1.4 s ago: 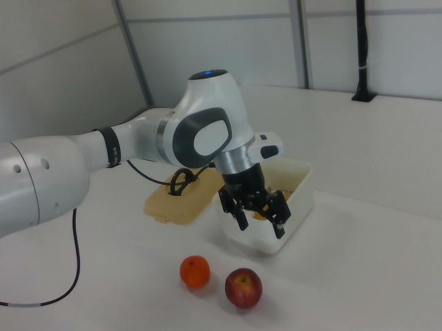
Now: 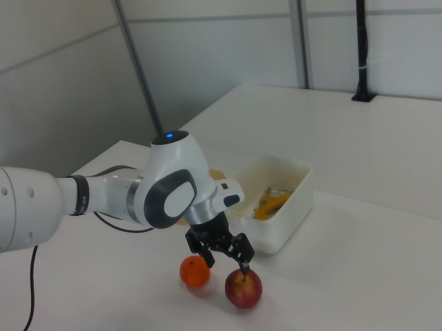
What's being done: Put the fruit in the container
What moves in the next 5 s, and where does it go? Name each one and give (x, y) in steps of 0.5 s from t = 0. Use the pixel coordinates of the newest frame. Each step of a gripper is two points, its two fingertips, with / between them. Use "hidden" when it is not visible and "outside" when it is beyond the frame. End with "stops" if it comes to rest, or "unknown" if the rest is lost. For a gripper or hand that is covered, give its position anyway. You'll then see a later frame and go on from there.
red apple: (243, 288) (245, 289) (246, 289) (248, 292) (246, 254) (253, 228) (264, 221) (267, 219) (265, 219) stops
gripper: (246, 271)/(214, 265) (254, 286)/(221, 282) (263, 286)/(230, 283) (268, 296)/(235, 294) (268, 272)/(238, 267) (263, 205)/(235, 195) (262, 196)/(235, 185) (247, 217)/(219, 206) (221, 250)/(191, 244) (206, 266)/(176, 262) (204, 272)/(176, 270)

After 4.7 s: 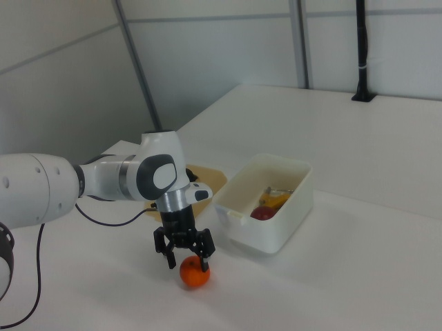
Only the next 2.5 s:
orange: (195, 272) (196, 262) (198, 252) (210, 240) (226, 227) (238, 217)
gripper: (205, 270)/(175, 267) (203, 273)/(180, 272) (204, 266)/(181, 265) (222, 218)/(199, 214) (244, 194)/(223, 186) (249, 195)/(221, 186)

